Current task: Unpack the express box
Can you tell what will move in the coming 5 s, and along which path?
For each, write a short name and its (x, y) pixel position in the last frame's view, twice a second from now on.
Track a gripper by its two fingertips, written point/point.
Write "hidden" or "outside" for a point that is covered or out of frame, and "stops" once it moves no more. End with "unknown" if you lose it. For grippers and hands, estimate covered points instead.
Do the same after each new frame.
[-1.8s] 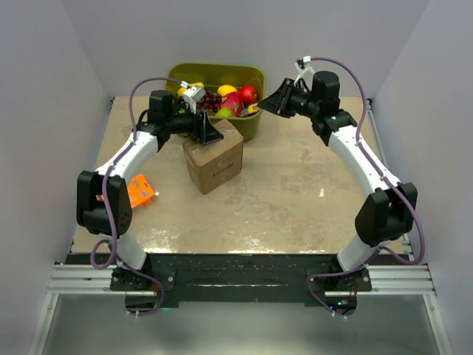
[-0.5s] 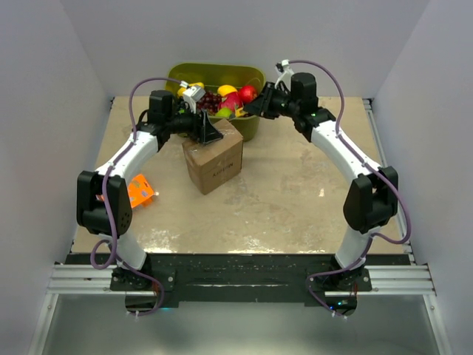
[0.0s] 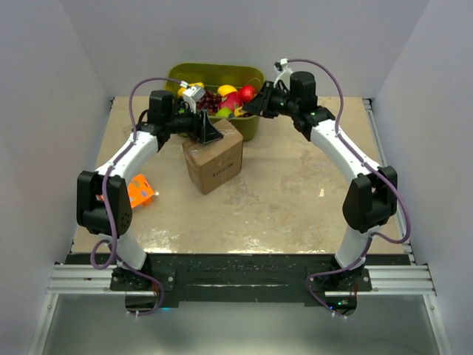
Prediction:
yellow utility knife: (242, 111) (242, 111) (247, 116) (249, 112) (249, 108) (245, 107) (242, 109) (244, 110) (249, 113) (254, 116) (258, 117)
robot's right gripper: (243, 108)/(246, 108) (242, 108)/(244, 108) (248, 114)/(251, 114) (253, 115)/(255, 116) (250, 103)/(252, 104) (245, 103)/(247, 104) (244, 105)/(246, 106) (245, 107)/(247, 108) (249, 110)/(252, 111) (254, 116)/(256, 116) (260, 114)/(262, 115)

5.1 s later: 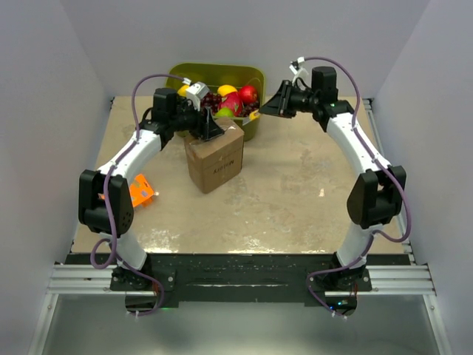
brown cardboard box: (214, 155) (214, 155) (214, 155) (214, 155) (214, 155) (215, 155) (216, 155) (217, 155) (222, 156) (225, 152) (226, 150)
yellow utility knife: (257, 114) (244, 106) (242, 109) (244, 109) (245, 110) (248, 115) (255, 124) (268, 127) hidden hidden (288, 186)
robot's left gripper: (214, 126)/(223, 132) (214, 127)/(223, 133) (215, 127)/(223, 133) (215, 127)/(223, 133) (215, 127)/(224, 133) (215, 127)/(224, 133) (216, 127)/(225, 133) (217, 126)/(225, 133) (224, 128)/(231, 135) (227, 116)/(235, 125) (215, 105)/(224, 121)
robot's right gripper: (259, 110)/(261, 111) (245, 103)/(247, 103) (244, 107)/(246, 107) (246, 104)/(248, 104) (246, 107)/(249, 107) (248, 112)/(250, 111) (253, 120)/(256, 119) (268, 125)/(270, 125) (294, 155)/(296, 152) (296, 175)/(300, 153) (266, 136)/(281, 111)

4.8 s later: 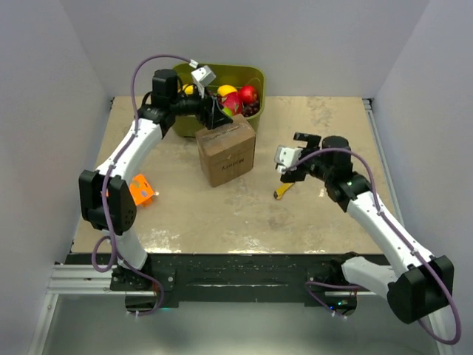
brown cardboard box: (226, 150) (226, 150) (226, 150) (228, 150) (227, 146) (227, 143) (228, 142) (230, 142) (232, 143) (235, 146) (236, 148)
robot's left gripper: (223, 107)/(232, 119) (211, 110)/(219, 127) (214, 118)/(221, 134) (221, 125)/(223, 130) (212, 110)/(212, 110) (214, 112)/(214, 112) (220, 114)/(220, 114) (223, 118)/(223, 118) (223, 116)/(223, 116) (233, 123)/(233, 123) (232, 123)/(232, 123)
robot's right gripper: (286, 163)/(294, 136) (241, 119)/(258, 103) (232, 135)/(249, 123) (233, 135)/(249, 124) (234, 137)/(250, 125) (240, 137)/(246, 112) (241, 162)/(231, 137) (251, 173)/(247, 163) (252, 161)/(251, 148) (239, 109)/(243, 97) (242, 154)/(243, 149)

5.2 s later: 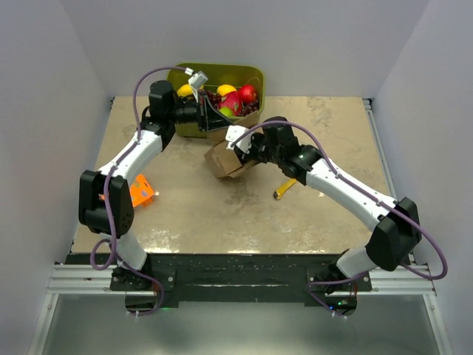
brown cardboard box: (236, 148) (238, 149) (240, 151) (242, 153) (244, 154) (243, 155) (244, 158) (243, 160) (240, 159) (244, 161) (247, 169)
robot's left gripper: (233, 123)/(233, 123) (234, 125)/(234, 125) (235, 125)/(235, 125) (235, 127)/(235, 127) (236, 129)/(236, 129) (238, 130)/(238, 130) (239, 134)/(239, 134) (240, 137)/(240, 137) (236, 132)/(236, 132) (237, 130)/(237, 130) (220, 108)/(217, 122)
robot's right gripper: (250, 147)/(251, 143) (266, 134)/(268, 130) (262, 142)/(264, 138) (251, 151)/(253, 145) (235, 164)/(236, 158) (221, 158)/(221, 150) (227, 172)/(225, 162) (242, 177)/(237, 156) (228, 168)/(223, 148) (228, 168)/(224, 150) (250, 181)/(248, 163)

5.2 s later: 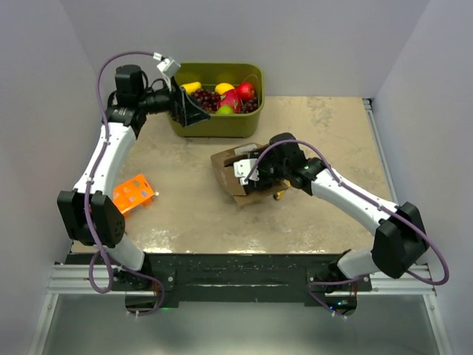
brown cardboard box: (248, 174) (263, 176) (267, 177) (268, 177) (262, 175) (242, 170) (227, 175) (225, 175) (225, 175) (230, 176) (234, 167)
robot's left gripper: (200, 104)/(210, 116) (197, 157)/(211, 161) (214, 154)/(227, 162) (222, 159)/(235, 164) (234, 161)/(235, 161) (213, 145)/(213, 145) (210, 158)/(211, 158) (191, 153)/(203, 156) (189, 153)/(203, 153) (201, 163)/(210, 163) (207, 143)/(213, 144)
robot's right gripper: (250, 179)/(249, 162) (292, 184)/(294, 165) (316, 170)/(328, 159) (307, 169)/(316, 169) (306, 174)/(310, 175) (282, 175)/(282, 175) (276, 166)/(282, 165) (258, 172)/(258, 172) (261, 173)/(261, 173) (268, 178)/(268, 178) (270, 174)/(270, 174)

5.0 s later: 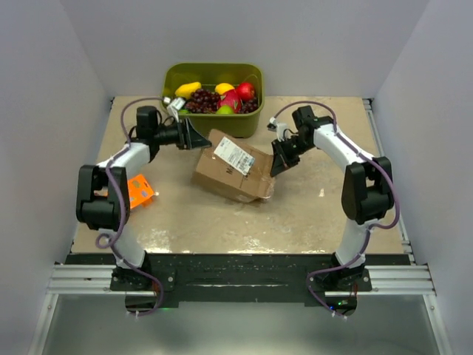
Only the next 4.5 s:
brown cardboard box: (234, 167) (216, 164) (217, 166) (222, 173) (222, 174) (229, 163) (246, 133) (283, 131) (304, 119) (306, 130)
robot's left gripper: (207, 143)/(213, 144) (202, 128)/(209, 138) (187, 143)/(200, 148) (188, 146)/(201, 151) (183, 148)/(198, 155) (178, 147)/(195, 154) (177, 135)/(193, 141) (185, 131)/(199, 135) stops
robot's right gripper: (270, 174)/(270, 174) (251, 177)/(252, 177) (254, 160)/(254, 160) (252, 161)/(260, 155) (267, 158)/(278, 152) (250, 170)/(256, 168) (266, 140)/(267, 139) (314, 122)/(314, 121) (326, 110)/(326, 109) (318, 119)/(318, 118)

